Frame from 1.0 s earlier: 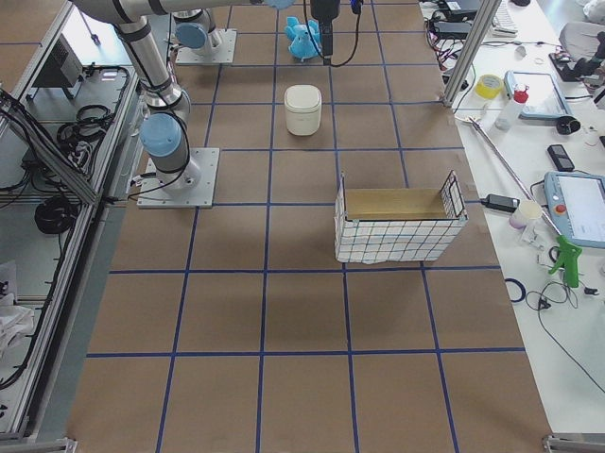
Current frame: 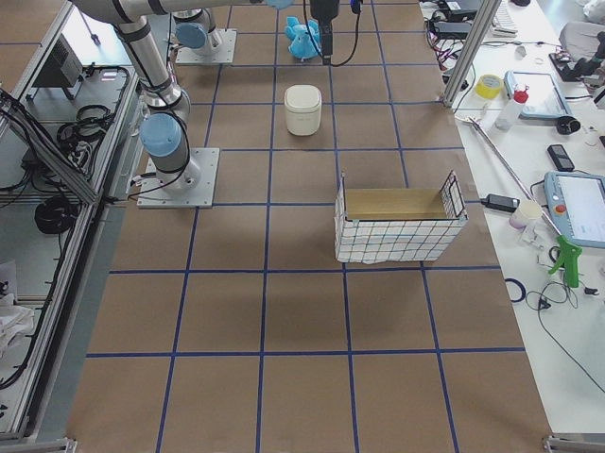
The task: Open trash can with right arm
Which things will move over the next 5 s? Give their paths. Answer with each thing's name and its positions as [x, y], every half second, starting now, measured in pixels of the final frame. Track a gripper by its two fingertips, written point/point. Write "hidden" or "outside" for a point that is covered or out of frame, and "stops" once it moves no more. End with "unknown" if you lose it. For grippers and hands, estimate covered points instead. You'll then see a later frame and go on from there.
black robot gripper: [327, 65]/[327, 55] [329, 63]/[329, 57] [331, 60]/[331, 59] [330, 60]/[330, 59] [327, 64]/[327, 62] [319, 74]/[319, 72] [310, 83]/[310, 81] [307, 91]/[307, 89] [305, 99]/[305, 97] [305, 102]/[305, 100] [310, 92]/[310, 89]

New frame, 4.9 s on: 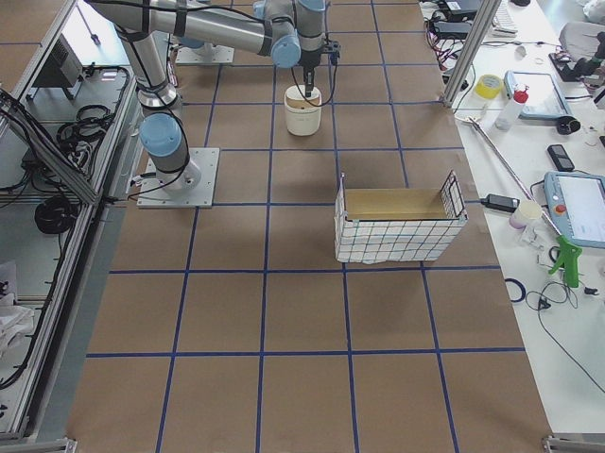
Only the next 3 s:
black robot gripper: [308, 96]/[308, 94] [315, 73]/[315, 67] [322, 68]/[322, 61] [329, 66]/[328, 58] [336, 64]/[335, 54] stops

